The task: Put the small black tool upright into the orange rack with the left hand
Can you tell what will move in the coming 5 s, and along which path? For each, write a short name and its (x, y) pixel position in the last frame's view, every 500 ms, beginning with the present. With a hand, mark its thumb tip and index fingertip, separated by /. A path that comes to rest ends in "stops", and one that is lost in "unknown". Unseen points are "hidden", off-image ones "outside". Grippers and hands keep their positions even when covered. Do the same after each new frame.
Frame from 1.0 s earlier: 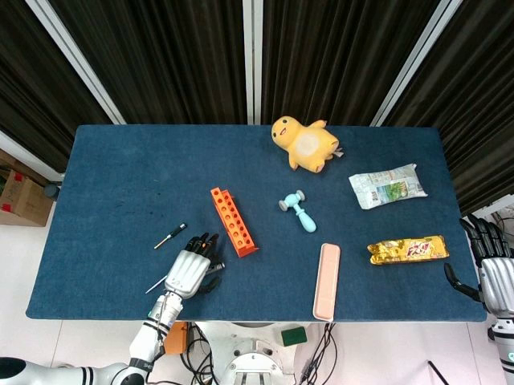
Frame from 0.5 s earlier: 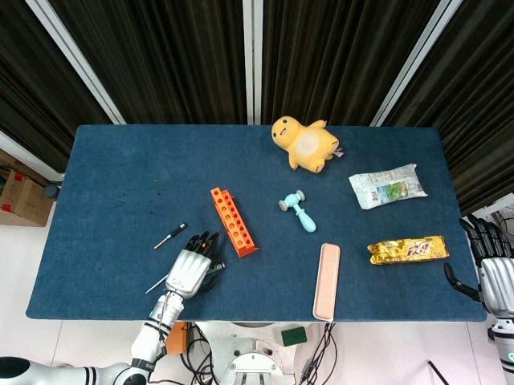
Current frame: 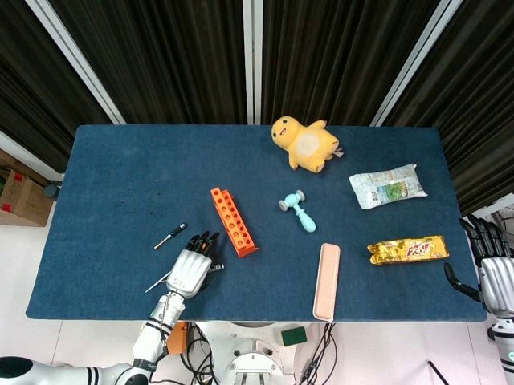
small black tool with silver cap: (208, 271) (208, 273) (200, 268) (203, 251) (220, 227) (227, 209) (225, 202) (221, 203) (220, 204) (221, 208) (226, 213)
left robot hand: (211, 273)/(218, 234) (213, 273)/(217, 238) (204, 271)/(205, 261) (206, 253)/(206, 245) (221, 229)/(221, 220) (228, 210)/(228, 201) (225, 203)/(225, 194) (221, 203)/(221, 195) (219, 204)/(219, 196) (222, 208)/(221, 199) (227, 213)/(228, 204)

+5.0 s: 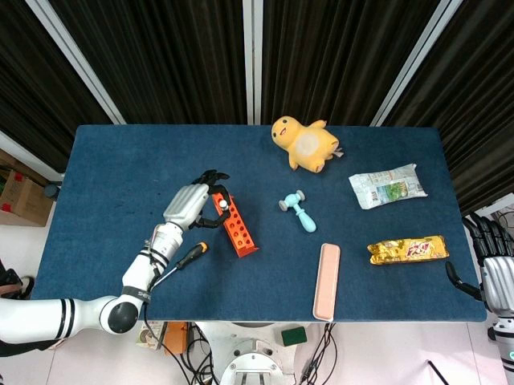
left robot hand: (227, 213)/(228, 204) (229, 214)/(230, 205) (227, 213)/(229, 204) (226, 213)/(226, 205) (229, 217)/(226, 200) (228, 222)/(222, 186) (215, 224)/(213, 194) (212, 220)/(212, 207) (218, 216)/(219, 208) (216, 217)/(218, 206) (194, 221)/(199, 201)

